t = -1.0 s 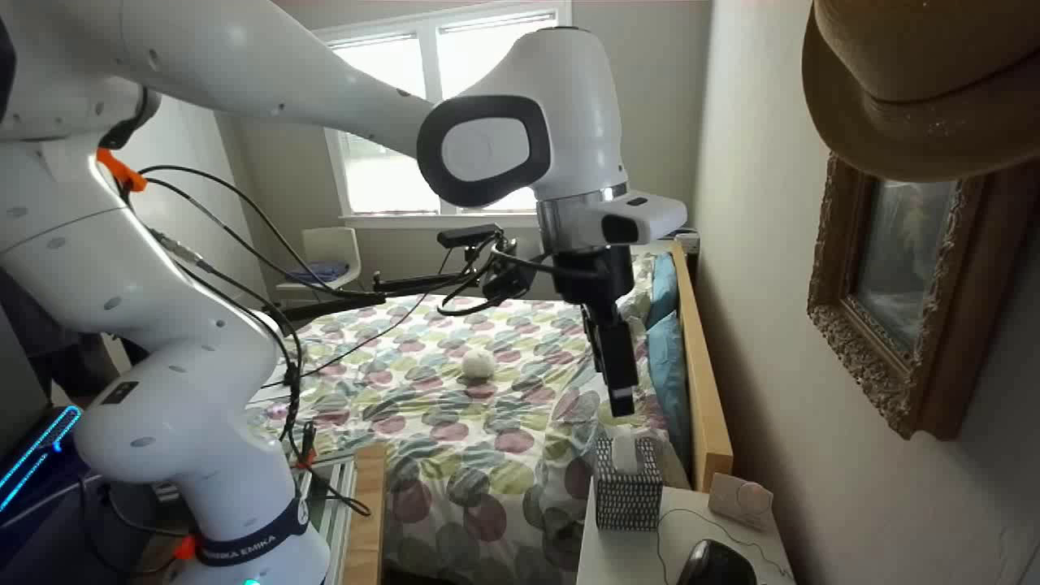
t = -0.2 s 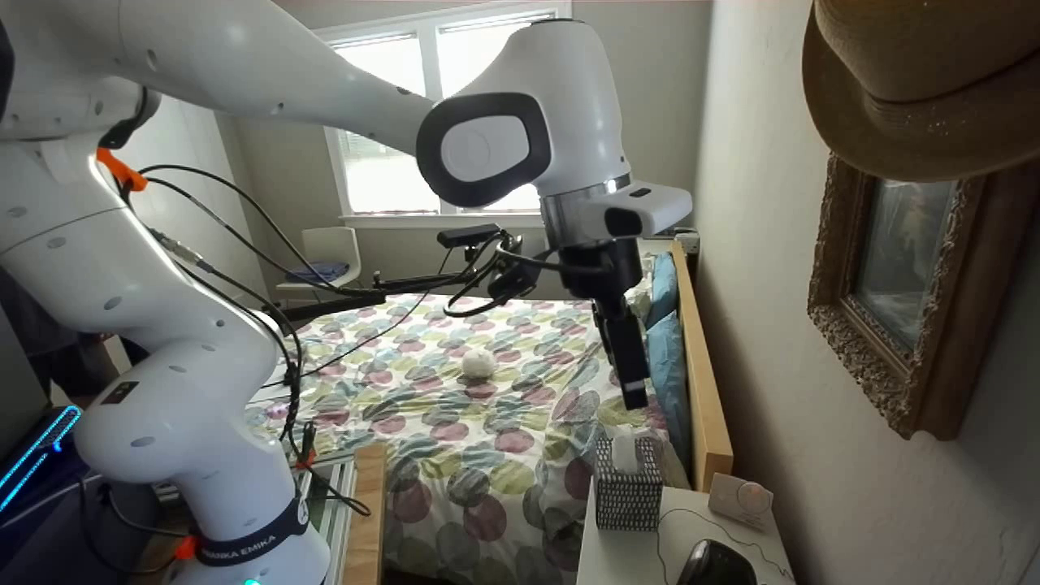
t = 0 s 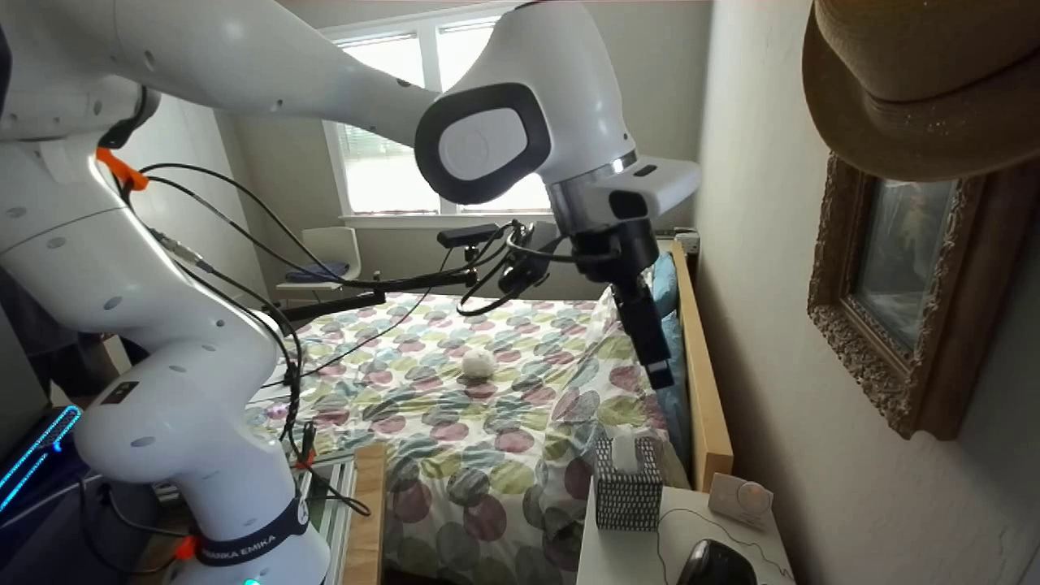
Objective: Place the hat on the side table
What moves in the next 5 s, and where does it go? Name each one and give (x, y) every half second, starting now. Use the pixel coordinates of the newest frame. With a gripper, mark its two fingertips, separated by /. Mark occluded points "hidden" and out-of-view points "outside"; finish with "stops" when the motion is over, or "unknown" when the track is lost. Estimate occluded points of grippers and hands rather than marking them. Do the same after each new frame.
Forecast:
brown straw hat: (933, 71) (933, 71) (933, 71) (933, 71) (933, 71) (935, 71) (934, 70) (930, 63) (929, 37) (933, 38) (894, 136)
gripper: (664, 387)/(648, 345) (753, 288)/(729, 248) (848, 97)/(798, 81) outside outside outside outside outside outside outside outside

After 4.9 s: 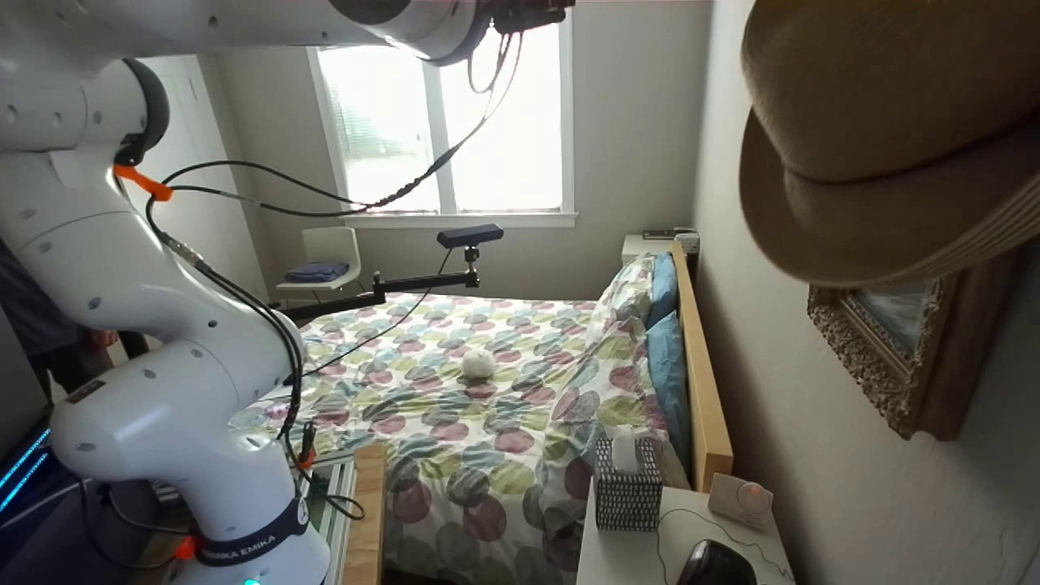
brown straw hat: (907, 117) (809, 261) (717, 400) (679, 484) (661, 531) (663, 547) (672, 555) (681, 562) stops
gripper: outside (745, 156)/(744, 154) (694, 311)/(694, 308) (679, 418)/(679, 415) (663, 490)/(663, 487) (684, 530)/(684, 527) (698, 542)/(697, 540) (697, 556)/(696, 554) (708, 556)/(704, 545) (743, 486)/(728, 452) (704, 382)/(676, 342)

